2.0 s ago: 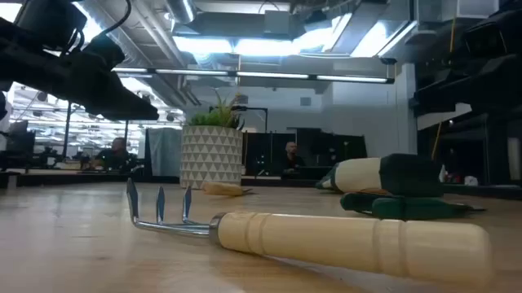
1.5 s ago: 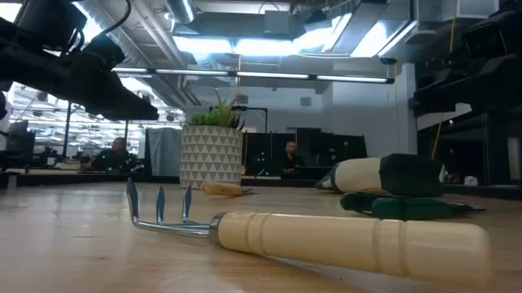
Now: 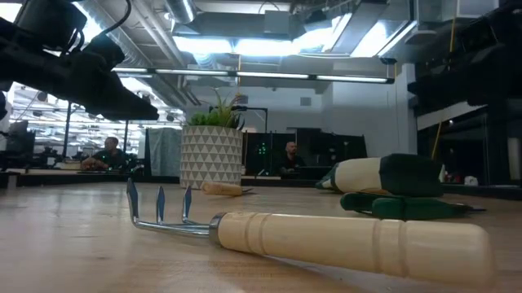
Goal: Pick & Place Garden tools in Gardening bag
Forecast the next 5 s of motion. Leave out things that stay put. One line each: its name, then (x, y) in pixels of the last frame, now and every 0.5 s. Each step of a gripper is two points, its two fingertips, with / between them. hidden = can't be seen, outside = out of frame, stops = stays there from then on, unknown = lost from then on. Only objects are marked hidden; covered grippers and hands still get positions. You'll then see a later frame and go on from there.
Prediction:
robot's right gripper: (428, 80)/(408, 87) (465, 18)/(432, 34) (446, 21)/(419, 37) (392, 53)/(375, 63) (398, 101)/(376, 109) (450, 87)/(412, 101) (467, 57)/(422, 76) (343, 105)/(340, 108) (343, 133)/(348, 136) (352, 166)/(356, 166) (354, 155)/(358, 153)

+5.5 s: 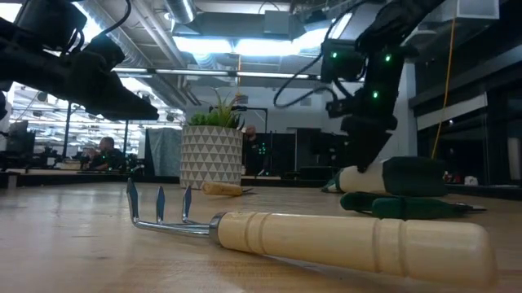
beige and green canvas gardening bag: (387, 177) (388, 179) (366, 170) (324, 153) (303, 142) (286, 134) (288, 142) (282, 160) (270, 174) stops
robot's right gripper: (361, 174)/(366, 170) (370, 195)/(371, 193) (345, 173)/(345, 173) (319, 124)/(319, 124) (303, 103)/(303, 103) (284, 117)/(284, 117) (284, 127)/(286, 131) (289, 147)/(294, 155) (273, 146)/(280, 156) (248, 115)/(259, 126) (249, 111)/(260, 124)

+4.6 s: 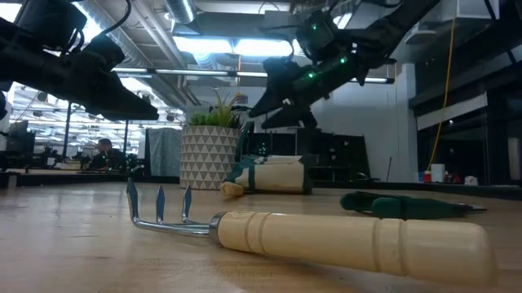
beige and green canvas gardening bag: (270, 174) (270, 174) (270, 174) (271, 173) (268, 160) (258, 126) (251, 97) (249, 94) (244, 94) (217, 115) (211, 120)
robot's left gripper: (157, 114)/(156, 110) (157, 114)/(156, 110) (157, 114)/(156, 110) (157, 114)/(156, 110) (157, 114)/(156, 110) (157, 114)/(156, 110) (157, 114)/(156, 110) (157, 114)/(156, 110) (166, 75)/(166, 62) (170, 48)/(164, 30) (197, 42)/(193, 33)
robot's right gripper: (250, 116)/(261, 127) (250, 112)/(261, 124) (243, 118)/(253, 131) (245, 122)/(248, 126) (243, 100)/(243, 100) (254, 19)/(254, 20) outside outside outside outside outside

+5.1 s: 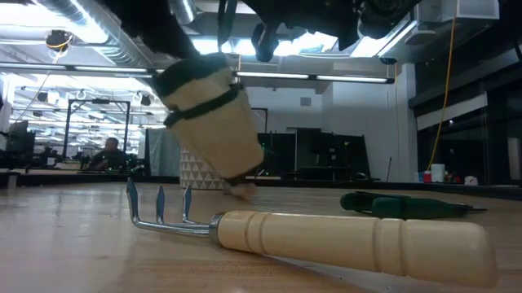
beige and green canvas gardening bag: (210, 120) (195, 126) (179, 131) (173, 134) (182, 134) (200, 134) stops
small trowel with wooden handle: (237, 190) (242, 190) (247, 189) stops
robot's left gripper: (197, 60)/(196, 56) (194, 102)/(193, 102) (146, 107)/(146, 107) (109, 107)/(109, 107) (115, 104)/(115, 104) (123, 102)/(123, 102) (123, 102)/(123, 102) (124, 101)/(124, 101) (153, 78)/(153, 78) (185, 39)/(184, 38) (198, 65)/(190, 57)
robot's right gripper: outside outside outside (207, 42)/(207, 42) (222, 37)/(221, 40) (249, 73)/(246, 84) (263, 101)/(261, 117) (288, 141)/(286, 154) (309, 154)/(306, 161) (340, 136)/(336, 144) (345, 127)/(339, 138)

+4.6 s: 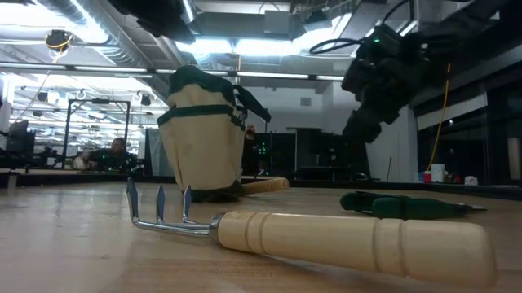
beige and green canvas gardening bag: (202, 134) (202, 134) (201, 135) (180, 131) (159, 131) (145, 136) stops
robot's left gripper: (191, 42)/(189, 39) (198, 71)/(188, 62) (197, 93)/(192, 91) (163, 91)/(163, 91) (134, 94)/(133, 94) (135, 90)/(130, 86) (146, 38)/(142, 34) (132, 29)/(128, 22) (126, 44)/(122, 37) stops
robot's right gripper: (344, 135)/(339, 143) (344, 125)/(338, 136) (340, 122)/(334, 133) (340, 123)/(334, 133) (340, 123)/(334, 133) (341, 123)/(335, 133) (342, 125)/(336, 135) (345, 127)/(338, 137) (342, 124)/(336, 135) (343, 125)/(336, 135) (326, 106)/(321, 114)

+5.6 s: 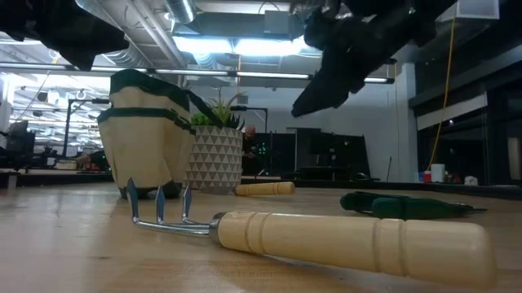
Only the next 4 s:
robot's right gripper: (293, 111)/(292, 117) (282, 154)/(283, 157) (280, 156)/(281, 158) (274, 151)/(276, 154) (271, 148)/(274, 152) (260, 159)/(264, 163) (255, 165)/(260, 166) (260, 197)/(265, 195) (262, 196)/(264, 196)

